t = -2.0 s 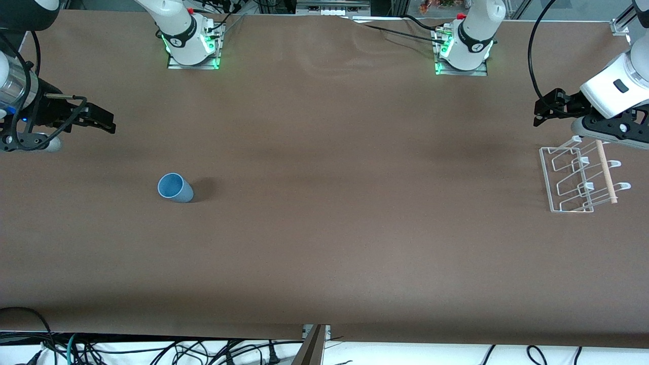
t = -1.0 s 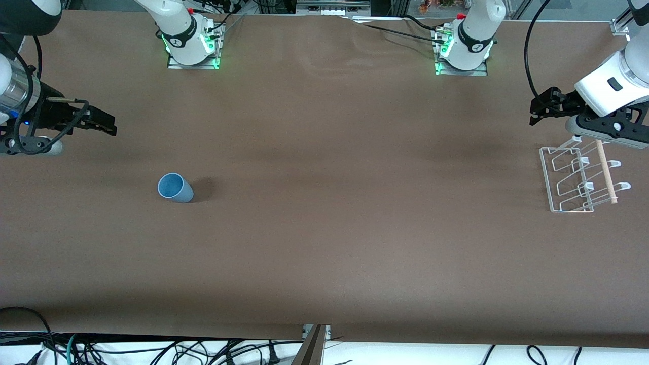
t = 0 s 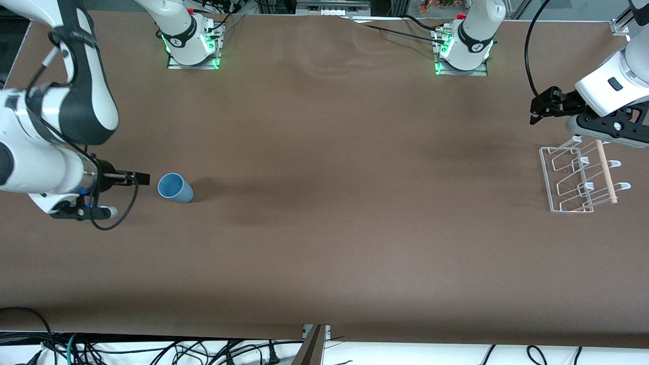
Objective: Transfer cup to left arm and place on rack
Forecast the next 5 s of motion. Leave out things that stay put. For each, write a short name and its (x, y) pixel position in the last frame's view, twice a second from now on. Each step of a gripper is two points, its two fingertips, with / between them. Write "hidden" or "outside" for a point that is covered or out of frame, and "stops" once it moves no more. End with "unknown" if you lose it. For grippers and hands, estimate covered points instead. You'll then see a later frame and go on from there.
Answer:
blue cup: (175, 188) (175, 188) (175, 188) (177, 189) (180, 190) (187, 195) (219, 203) (278, 193) (316, 185) (354, 178) (362, 174)
robot's left gripper: (532, 121)/(574, 131) (532, 120)/(574, 131) (532, 120)/(573, 131) (532, 120)/(573, 130) (532, 120)/(573, 130) (531, 120)/(572, 130) (500, 121)/(534, 134) (483, 117)/(506, 142) (452, 131)/(461, 165) (399, 139)/(404, 174) (394, 156)/(401, 191)
robot's right gripper: (113, 179)/(146, 181) (136, 195)/(166, 195) (141, 192)/(170, 190) (147, 190)/(167, 189) (159, 189)/(162, 189) (171, 194)/(172, 194) (204, 200)/(205, 200) (262, 189)/(263, 189) (315, 177)/(316, 178) (341, 171)/(341, 171) (348, 166)/(349, 166)

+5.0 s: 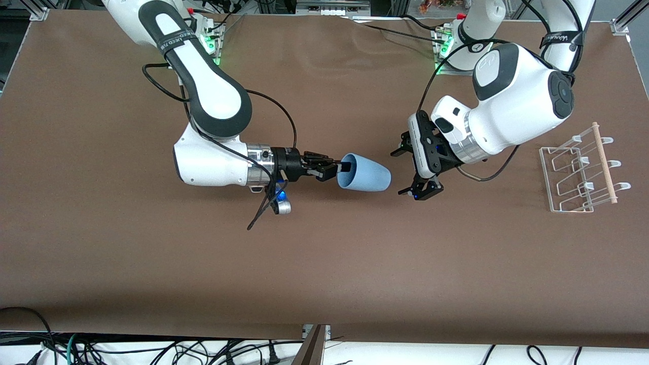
blue cup: (363, 173) (363, 173) (363, 173) (363, 173) (364, 172) (370, 166) (377, 160) (447, 158) hidden hidden hidden
robot's left gripper: (393, 156)/(401, 191) (377, 151)/(384, 186) (373, 159)/(380, 193) (369, 162)/(376, 193) (367, 167)/(372, 193) (368, 168)/(374, 194) (383, 153)/(387, 179) (455, 149)/(459, 174) (516, 126)/(527, 149) (571, 119)/(589, 139) (596, 119)/(614, 138)
robot's right gripper: (348, 166)/(349, 166) (349, 166)/(350, 166) (349, 166)/(350, 166) (349, 166)/(350, 166) (349, 166)/(349, 167) (347, 165)/(351, 168) (324, 170)/(336, 184) (262, 185)/(283, 193) (173, 201)/(202, 206) (91, 185)/(129, 184) (67, 160)/(109, 159)

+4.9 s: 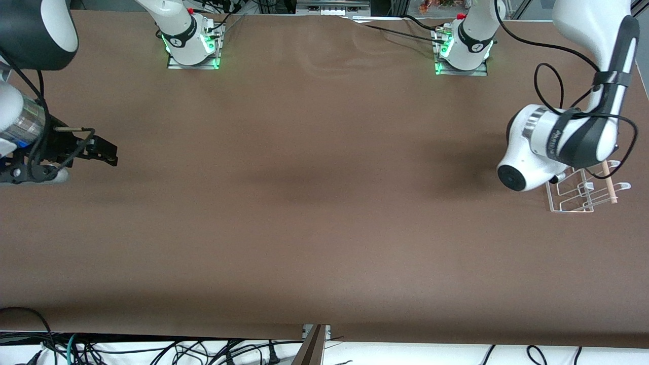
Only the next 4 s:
blue cup: hidden (601, 123) (592, 121) (586, 127) (574, 140) (567, 146) hidden hidden hidden
robot's left gripper: (595, 115)/(614, 134) (599, 106)/(616, 124) (594, 111)/(609, 128) (589, 119)/(601, 136) (584, 126)/(595, 144) (585, 124)/(601, 146) (558, 121)/(589, 134) (515, 137)/(549, 142) (527, 153)/(566, 158)
robot's right gripper: (73, 163)/(113, 162) (61, 157)/(103, 155) stops

